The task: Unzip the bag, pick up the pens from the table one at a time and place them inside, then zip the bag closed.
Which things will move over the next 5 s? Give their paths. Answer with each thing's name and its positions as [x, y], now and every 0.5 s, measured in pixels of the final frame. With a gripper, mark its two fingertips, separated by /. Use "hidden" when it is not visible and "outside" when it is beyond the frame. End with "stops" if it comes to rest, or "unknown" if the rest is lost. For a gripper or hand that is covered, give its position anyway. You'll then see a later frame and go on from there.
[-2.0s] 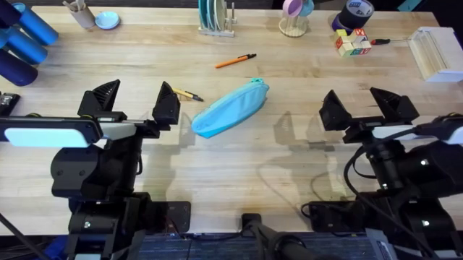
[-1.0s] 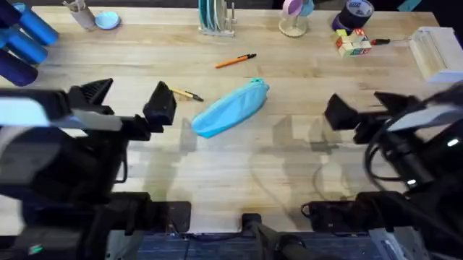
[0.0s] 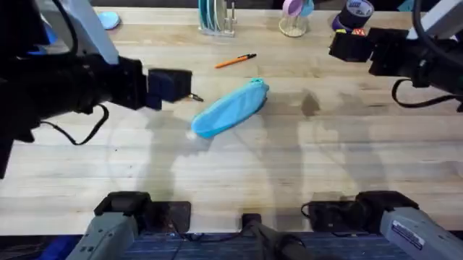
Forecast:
robot's left gripper: [143, 65]/[184, 75] [179, 97]/[205, 128] [179, 92]/[204, 127] [177, 96]/[201, 125] [192, 105]/[210, 129] [200, 109]/[213, 127] [205, 114]/[205, 114] stops
robot's right gripper: [336, 41]/[374, 44] [336, 41]/[374, 45] [336, 41]/[374, 44] [337, 41]/[374, 44] [337, 40]/[374, 44] [337, 40]/[374, 44] [336, 40]/[374, 43] [294, 57]/[320, 50] [288, 40]/[312, 43] [283, 42]/[307, 44] [256, 64]/[278, 64]

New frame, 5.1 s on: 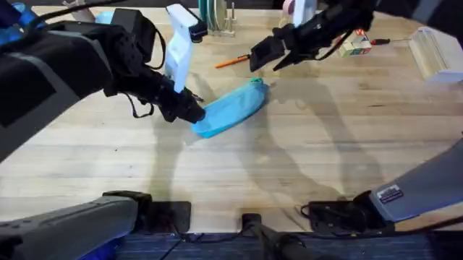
light blue zippered pencil bag: [231, 108] [231, 108] [230, 108] [230, 108] [231, 108] [232, 105] [226, 105] [220, 105] [213, 103] [213, 102] [218, 101]
robot's left gripper: [205, 113]/[205, 113] [205, 113]/[205, 113] [205, 113]/[205, 113] [205, 113]/[205, 113] [205, 112]/[205, 113] [206, 112]/[206, 112] [201, 114]/[201, 114] [197, 116]/[197, 116] [195, 118]/[195, 118] [195, 117]/[195, 117] [202, 112]/[202, 112]
robot's right gripper: [252, 66]/[273, 66] [243, 77]/[260, 75] [251, 77]/[257, 76] [254, 77]/[254, 77] [256, 76]/[256, 76] [256, 72]/[256, 72] [239, 77]/[239, 77] [222, 74]/[222, 74] [203, 71]/[203, 71] [198, 83]/[206, 60] [219, 62]/[233, 35]

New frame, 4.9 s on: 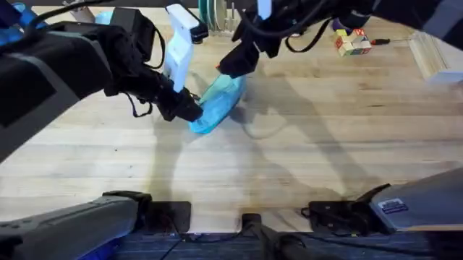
robot's right gripper: [216, 64]/[230, 37] [224, 59]/[239, 33] [247, 35]/[276, 31] [251, 33]/[280, 36] [252, 22]/[282, 30] [253, 19]/[284, 35] [248, 30]/[278, 44] [247, 29]/[277, 44] [246, 28]/[274, 47] [242, 33]/[272, 50] [235, 49]/[264, 66]

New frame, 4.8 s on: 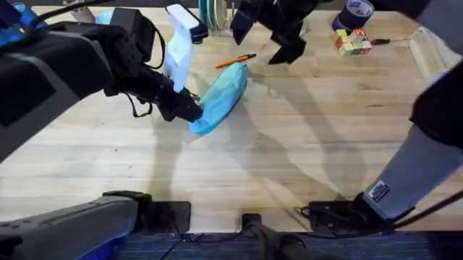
light blue zippered pencil bag: [219, 98] [219, 98] [219, 99] [219, 99] [220, 97] [221, 96] [222, 97] [219, 102] [222, 108] stops
robot's right gripper: [241, 41]/[270, 59] [232, 58]/[257, 72] [240, 62]/[247, 66] [244, 63]/[244, 63] [243, 62]/[244, 62] [244, 49]/[245, 49] [235, 57]/[235, 57] [221, 72]/[221, 72] [223, 82]/[223, 82] [217, 86]/[217, 86] [208, 87]/[208, 87]

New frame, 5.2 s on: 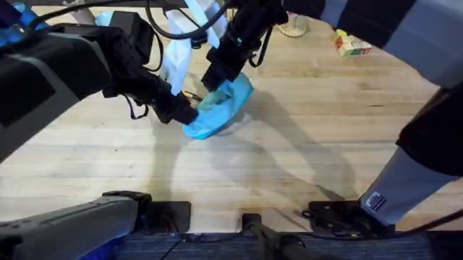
robot's left gripper: [197, 115]/[197, 115] [201, 113]/[201, 113] [201, 113]/[201, 113] [201, 113]/[201, 113] [202, 110]/[202, 110] [200, 106]/[200, 106] stops
robot's right gripper: [207, 87]/[207, 87] [192, 97]/[208, 76] [226, 58]/[245, 44] [245, 69]/[253, 39] [254, 74]/[244, 34] [258, 81]/[240, 39] [260, 83]/[243, 44] [255, 84]/[238, 49] [248, 95]/[231, 66] [243, 102]/[227, 77] [234, 94]/[232, 91]

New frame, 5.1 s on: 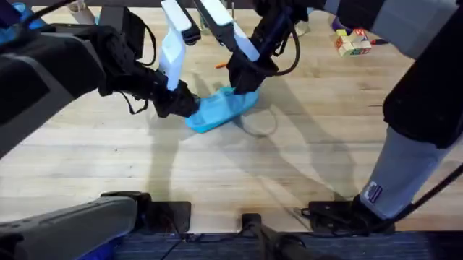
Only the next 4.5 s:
robot's left gripper: [200, 105]/[200, 106] [200, 105]/[200, 106] [200, 105]/[200, 105] [200, 105]/[200, 105] [199, 104]/[199, 104] [199, 104]/[199, 104] [200, 105]/[200, 105] [197, 96]/[206, 112] [195, 94]/[208, 119] [184, 76]/[202, 106]
robot's right gripper: [232, 92]/[232, 91] [232, 91]/[232, 91] [226, 90]/[226, 90] [208, 98]/[208, 98] [194, 92]/[194, 92] [187, 92]/[187, 92] [195, 101]/[188, 71] [225, 74]/[222, 43] [234, 72]/[232, 37] [237, 87]/[233, 52]

